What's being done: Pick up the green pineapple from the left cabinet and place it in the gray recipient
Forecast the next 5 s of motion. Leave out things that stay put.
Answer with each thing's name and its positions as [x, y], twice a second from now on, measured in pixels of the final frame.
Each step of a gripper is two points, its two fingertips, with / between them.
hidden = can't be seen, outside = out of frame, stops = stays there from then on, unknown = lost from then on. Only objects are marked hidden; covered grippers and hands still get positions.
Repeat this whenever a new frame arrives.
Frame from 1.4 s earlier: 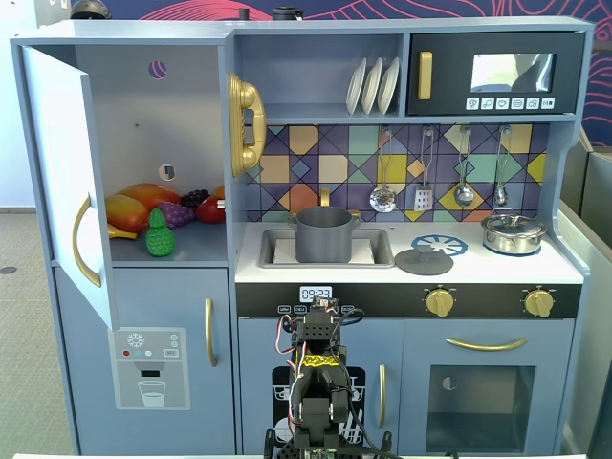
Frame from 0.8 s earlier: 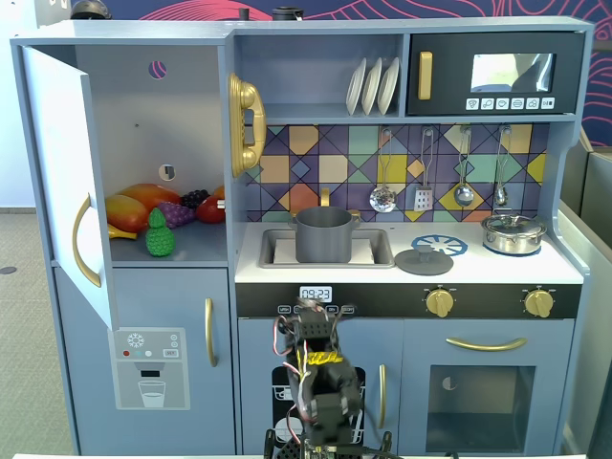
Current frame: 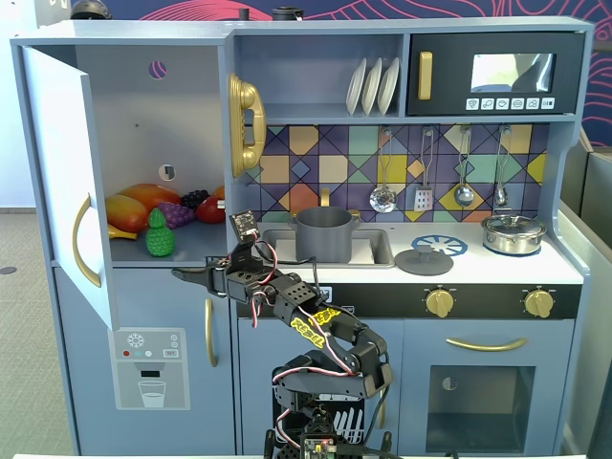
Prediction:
green toy pineapple: [160, 234] [160, 234] [160, 234] [160, 234] [159, 235] [153, 236] [148, 237] [174, 223] [249, 185] hidden hidden
robot gripper: [172, 273]/[176, 270] [159, 263]/[204, 246] [151, 257]/[194, 239] [144, 252]/[186, 235] [137, 247]/[178, 233] [132, 246]/[167, 234] [127, 245]/[156, 236] [156, 229]/[181, 223] [234, 191]/[259, 189] [291, 182]/[316, 181] [310, 187]/[339, 189]

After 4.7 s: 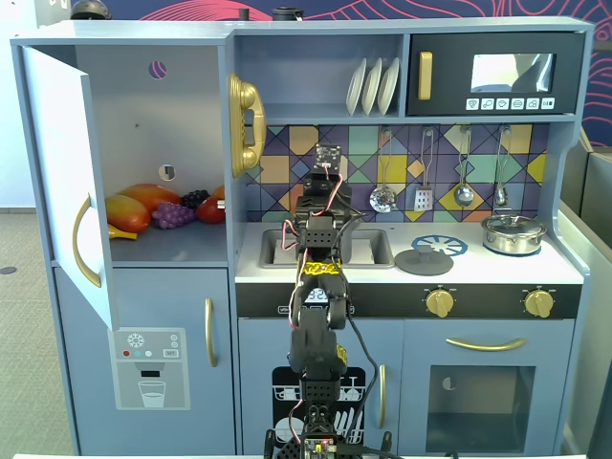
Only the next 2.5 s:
robot gripper: [308, 186]/[333, 186] [311, 189]/[344, 191] [315, 192]/[355, 196] [313, 233]/[346, 234] [319, 308]/[326, 308] [318, 315]/[323, 315]

